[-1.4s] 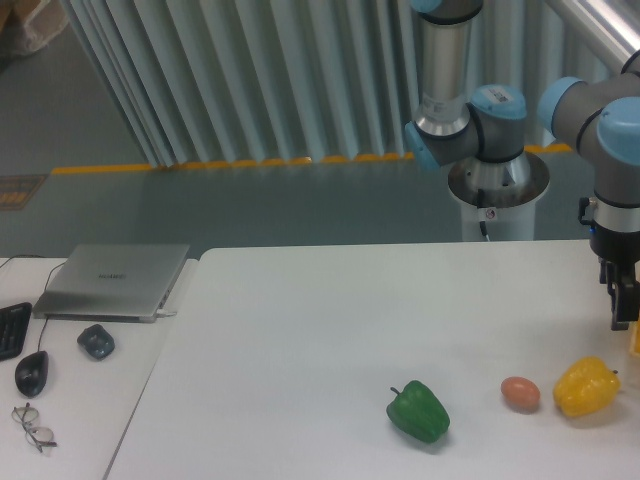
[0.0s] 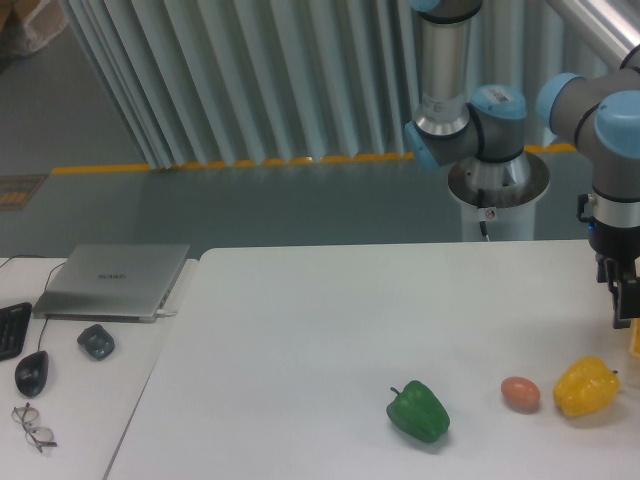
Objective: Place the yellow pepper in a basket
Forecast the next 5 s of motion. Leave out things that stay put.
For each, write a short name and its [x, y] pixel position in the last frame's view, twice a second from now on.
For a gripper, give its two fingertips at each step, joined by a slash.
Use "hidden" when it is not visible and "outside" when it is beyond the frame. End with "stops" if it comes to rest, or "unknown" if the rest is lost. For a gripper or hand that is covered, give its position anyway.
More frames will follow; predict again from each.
yellow bell pepper: [586, 387] [586, 387] [586, 387] [586, 387] [586, 387] [586, 387] [586, 386] [586, 385] [587, 380] [596, 359] hidden
gripper: [621, 326]/[604, 284] [624, 327]/[603, 286] [572, 348]/[551, 307] [593, 384]/[562, 341] [614, 399]/[578, 357] [620, 406]/[585, 364] [618, 407]/[583, 364] [606, 403]/[578, 359] [598, 397]/[578, 363] [607, 372]/[584, 342] outside

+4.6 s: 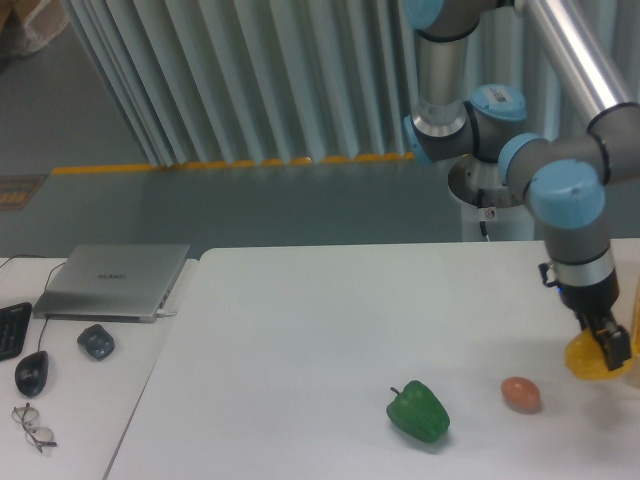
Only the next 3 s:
gripper: [614, 365]/[590, 335] outside outside outside outside outside outside

